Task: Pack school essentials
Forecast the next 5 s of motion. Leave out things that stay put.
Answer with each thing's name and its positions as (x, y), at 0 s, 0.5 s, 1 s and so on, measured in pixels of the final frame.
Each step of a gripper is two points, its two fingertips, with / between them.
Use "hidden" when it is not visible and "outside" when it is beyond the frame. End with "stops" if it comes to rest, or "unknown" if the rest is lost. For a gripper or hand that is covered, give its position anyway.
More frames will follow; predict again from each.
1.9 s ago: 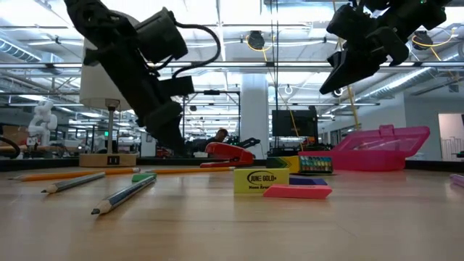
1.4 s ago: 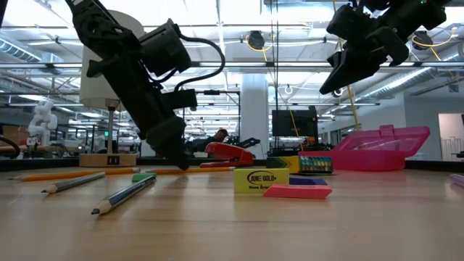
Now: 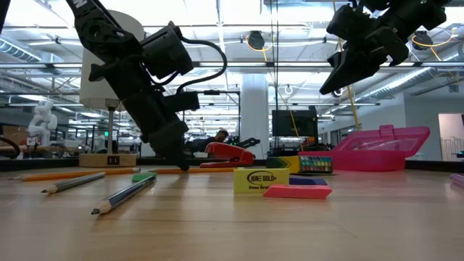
robot's left gripper: (184, 173)/(184, 173) (184, 156)/(184, 156) (190, 163)/(192, 164) (198, 175)/(201, 177) (200, 175)/(201, 175) (202, 166)/(202, 166) (195, 161)/(195, 161) (181, 148)/(181, 148) (168, 139)/(168, 139) (170, 125)/(167, 126) (168, 117)/(160, 124)
robot's right gripper: (324, 90)/(324, 90) (312, 83)/(312, 83) (301, 82)/(301, 82) (302, 84)/(302, 84) (302, 84)/(302, 84) (295, 93)/(295, 93) (254, 126)/(251, 126) (221, 162)/(218, 161) (223, 171)/(222, 171) (226, 174)/(225, 174) (224, 165)/(224, 165)

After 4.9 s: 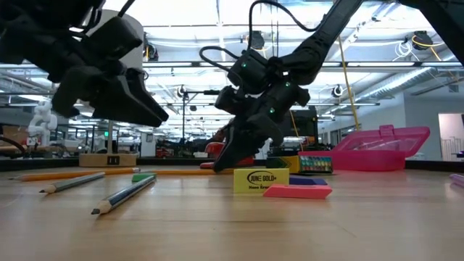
orange pencil: (197, 172) (197, 172) (197, 172) (197, 172) (206, 160) (218, 145) (230, 130) (275, 111) (315, 116) (345, 137) (355, 145)
robot's left gripper: (168, 118)/(162, 123) (166, 116)/(157, 124) (166, 115)/(156, 124) (166, 115)/(157, 123) (166, 115)/(157, 123) (166, 116)/(157, 123) (165, 116)/(157, 123) (165, 117)/(158, 122) (170, 108)/(165, 108) (172, 105)/(168, 104) (172, 104)/(168, 103)
robot's right gripper: (223, 170)/(223, 170) (226, 147)/(226, 147) (236, 155)/(235, 155) (256, 169)/(253, 168) (257, 170)/(257, 170) (258, 161)/(258, 161) (275, 130)/(274, 130) (317, 101)/(317, 101) (356, 99)/(357, 99) (379, 125)/(379, 124) (383, 130)/(384, 130)

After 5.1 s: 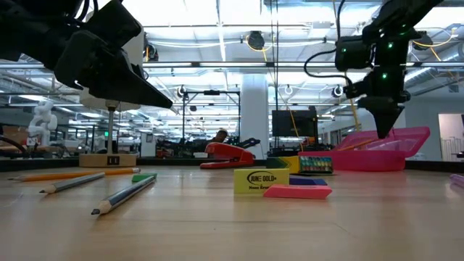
dark grey pencil: (74, 183) (74, 183) (74, 183) (74, 183) (74, 183) (74, 183) (74, 183) (65, 183) (55, 184) stops
robot's left gripper: (172, 104)/(168, 103) (176, 96)/(170, 91) (164, 104)/(155, 99) (127, 93)/(99, 83) (125, 142)/(119, 140) (111, 145)/(121, 144) (76, 151)/(98, 151) (71, 165)/(96, 165) (59, 185)/(81, 187) (56, 191)/(77, 193) (67, 190)/(75, 192)
robot's right gripper: (384, 133)/(384, 133) (381, 133)/(385, 130) (358, 90)/(361, 95) (348, 56)/(343, 65) (360, 47)/(353, 60) (353, 49)/(346, 60) (347, 43)/(340, 54) (345, 45)/(339, 55) (341, 35)/(333, 46) (338, 31)/(331, 43) (338, 31)/(331, 43)

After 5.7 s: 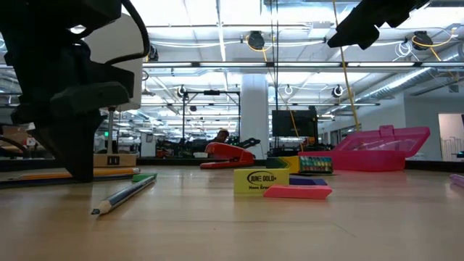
dark grey pencil: (59, 181) (108, 151) (157, 120) (209, 104) (276, 147) (330, 182) (330, 182) (339, 185) (336, 172) (318, 133) (315, 75)
robot's left gripper: (87, 187)/(88, 187) (100, 163)/(101, 163) (134, 129)/(135, 129) (198, 90)/(198, 89) (190, 102)/(190, 101) (193, 111)/(192, 110) (192, 112)/(191, 111) (192, 112)/(191, 111) (192, 112)/(191, 111) (187, 110)/(187, 109) (178, 102)/(177, 101)
robot's right gripper: (338, 31)/(331, 43) (337, 29)/(331, 42) (322, 16)/(317, 30) (279, 27)/(277, 41) (296, 89)/(288, 102) (376, 83)/(355, 103) (361, 132)/(359, 147) (344, 186)/(347, 188) (354, 190)/(354, 190) (349, 111)/(349, 111) (338, 72)/(339, 72)

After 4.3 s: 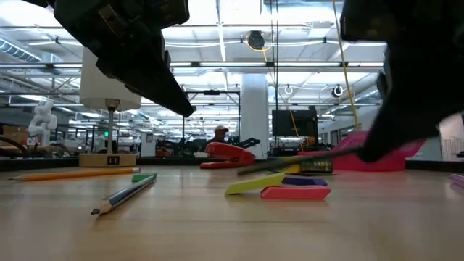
dark grey pencil: (319, 157) (316, 99) (330, 97) (344, 126) (348, 144) (349, 149) hidden hidden hidden hidden hidden
dark blue pencil: (125, 194) (125, 194) (125, 194) (125, 194) (125, 194) (125, 194) (125, 194) (125, 194) (125, 194) (141, 194) (156, 194)
robot's left gripper: (191, 112)/(191, 110) (180, 105)/(179, 103) (187, 105)/(187, 104) (191, 108)/(191, 107) (183, 110)/(182, 108) (152, 130)/(144, 130) (111, 149)/(88, 155) (127, 134)/(94, 145) (153, 146)/(118, 155) (161, 187)/(126, 198) (143, 194)/(142, 195)
robot's right gripper: (361, 152)/(361, 152) (339, 75)/(339, 75) (359, 94)/(360, 94) (361, 117)/(362, 117) (366, 139)/(367, 138) (362, 138)/(365, 136) (347, 113)/(352, 114) (341, 75)/(340, 81) (340, 73)/(338, 78) stops

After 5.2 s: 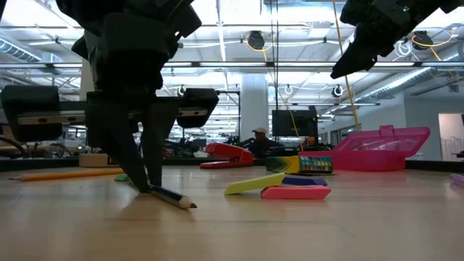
dark blue pencil: (162, 194) (180, 185) (196, 158) (209, 127) (208, 129) (209, 128) (209, 128) (216, 125) (253, 108) (290, 91) (314, 95)
robot's left gripper: (156, 191)/(148, 192) (170, 187)/(165, 188) (193, 153)/(188, 155) (206, 128)/(204, 130) (209, 128)/(208, 130) (209, 127)/(209, 129) (209, 127)/(208, 128) (209, 126)/(208, 128) (193, 114)/(194, 114) (178, 112)/(177, 109) (175, 111)/(175, 107)
robot's right gripper: (335, 69)/(334, 74) (322, 77)/(322, 82) (293, 88)/(292, 94) (270, 76)/(267, 82) (261, 83)/(262, 88) (243, 120)/(245, 120) (245, 130)/(245, 130) (251, 126)/(251, 126) (295, 110)/(294, 111) (318, 85)/(318, 85) (335, 88)/(335, 88)

